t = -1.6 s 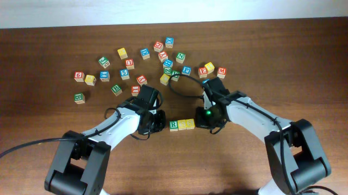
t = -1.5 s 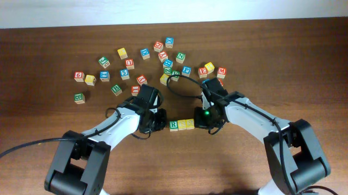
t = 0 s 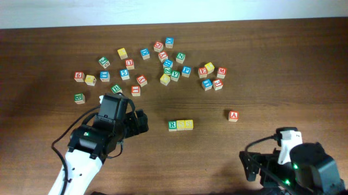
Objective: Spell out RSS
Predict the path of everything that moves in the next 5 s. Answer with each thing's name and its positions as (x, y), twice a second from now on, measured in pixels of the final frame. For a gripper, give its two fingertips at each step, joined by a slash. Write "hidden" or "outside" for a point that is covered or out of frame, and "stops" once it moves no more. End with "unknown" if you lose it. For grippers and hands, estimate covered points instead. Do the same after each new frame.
robot's left gripper: (117, 127)/(143, 119) (117, 127)/(143, 119) (117, 127)/(143, 118) (117, 127)/(143, 118) (117, 127)/(143, 119) (117, 127)/(143, 118) (117, 127)/(143, 118) (105, 133)/(134, 132) (90, 146)/(120, 144) (90, 122)/(121, 124) (86, 125)/(115, 122)
robot's right gripper: (237, 148)/(264, 147) (238, 150)/(267, 149) (270, 134)/(300, 146) (243, 121)/(271, 118) (242, 119)/(271, 115) (246, 117)/(274, 116) stops

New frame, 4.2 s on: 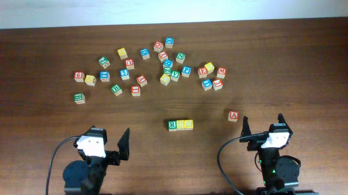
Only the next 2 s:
robot's left gripper: (95, 128)/(125, 130) (90, 118)/(121, 121) (83, 125)/(113, 122) stops

